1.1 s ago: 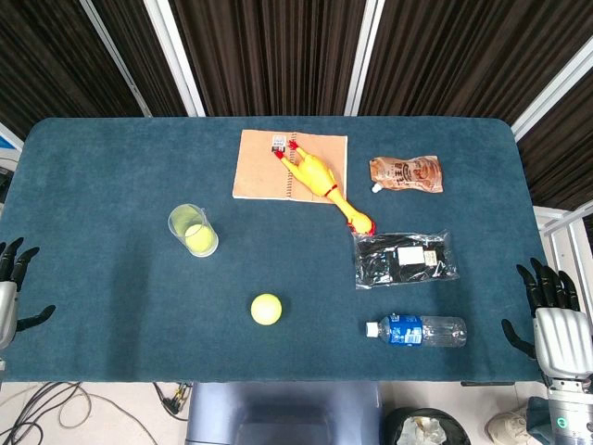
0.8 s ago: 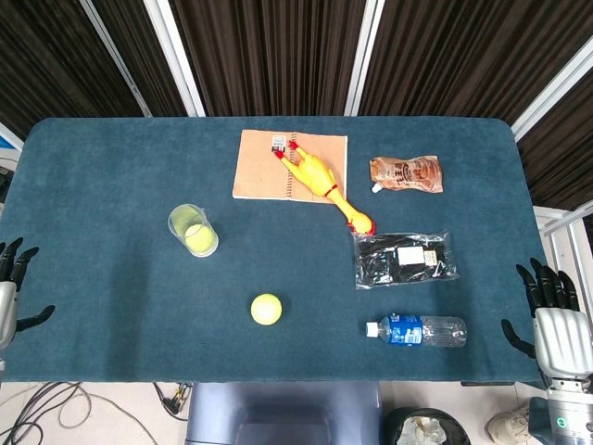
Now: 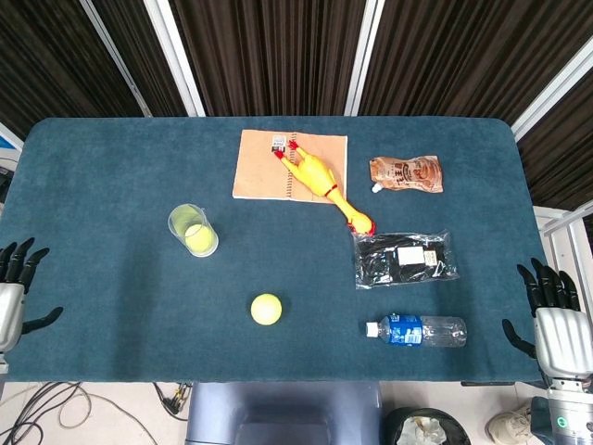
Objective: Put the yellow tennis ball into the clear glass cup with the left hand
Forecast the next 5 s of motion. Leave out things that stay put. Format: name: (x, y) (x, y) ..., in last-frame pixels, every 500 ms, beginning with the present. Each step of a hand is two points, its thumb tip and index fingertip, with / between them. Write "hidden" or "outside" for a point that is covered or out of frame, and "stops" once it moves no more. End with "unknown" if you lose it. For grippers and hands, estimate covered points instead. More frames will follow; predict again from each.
yellow tennis ball: (266, 309) (266, 309) (266, 309) (266, 309) (266, 309) (267, 310) (265, 315) (259, 286) (234, 237) (177, 205) (170, 210)
left robot hand: (61, 309)/(48, 249) (114, 308)/(122, 249) (175, 319)/(206, 268) (210, 335)/(247, 288) (239, 334)/(278, 295) (249, 329)/(284, 299) (253, 324)/(278, 299) (246, 295)/(270, 267) (220, 250)/(243, 216) (166, 222)/(182, 183) (160, 224)/(175, 189)

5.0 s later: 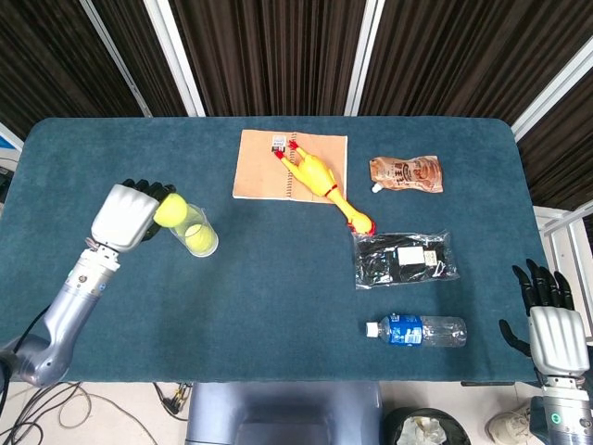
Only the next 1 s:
yellow tennis ball: (170, 210) (184, 221) (192, 231)
left robot hand: (160, 224)/(175, 189) (173, 236)/(188, 199) (169, 236)/(183, 194)

